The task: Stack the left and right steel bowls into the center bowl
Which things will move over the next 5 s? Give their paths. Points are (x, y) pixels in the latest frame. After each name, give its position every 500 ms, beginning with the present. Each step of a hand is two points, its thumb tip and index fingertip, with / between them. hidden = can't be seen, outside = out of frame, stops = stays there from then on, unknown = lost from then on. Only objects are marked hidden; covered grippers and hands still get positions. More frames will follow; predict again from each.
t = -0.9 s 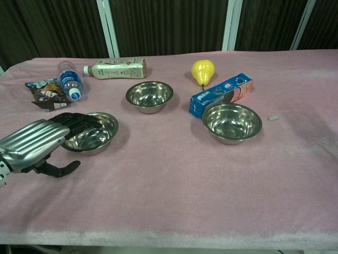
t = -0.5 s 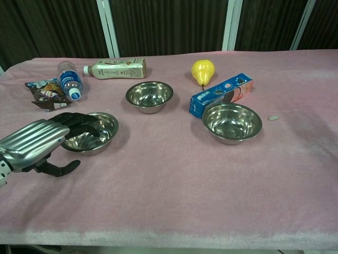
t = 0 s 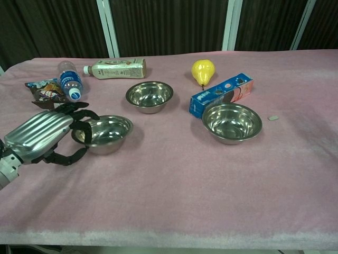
steel bowl: (102, 134) (124, 96) (157, 95) (144, 93) (149, 97) stops
steel bowl: (232, 123) (232, 123) (232, 123) (232, 123) (232, 123) (232, 123) (233, 122) (237, 117) (229, 96) (191, 73) (154, 84)
left robot hand: (86, 149)/(88, 143) (108, 113)/(108, 107) (140, 108)/(142, 101) (130, 103)/(133, 93) (114, 104)/(124, 72) (53, 105)/(69, 59) outside outside outside outside outside
right robot hand: outside outside outside outside outside outside (271, 138)/(255, 111) (250, 128)/(244, 114) (223, 100)/(226, 94) (180, 72)/(183, 65) (141, 90)/(135, 70)

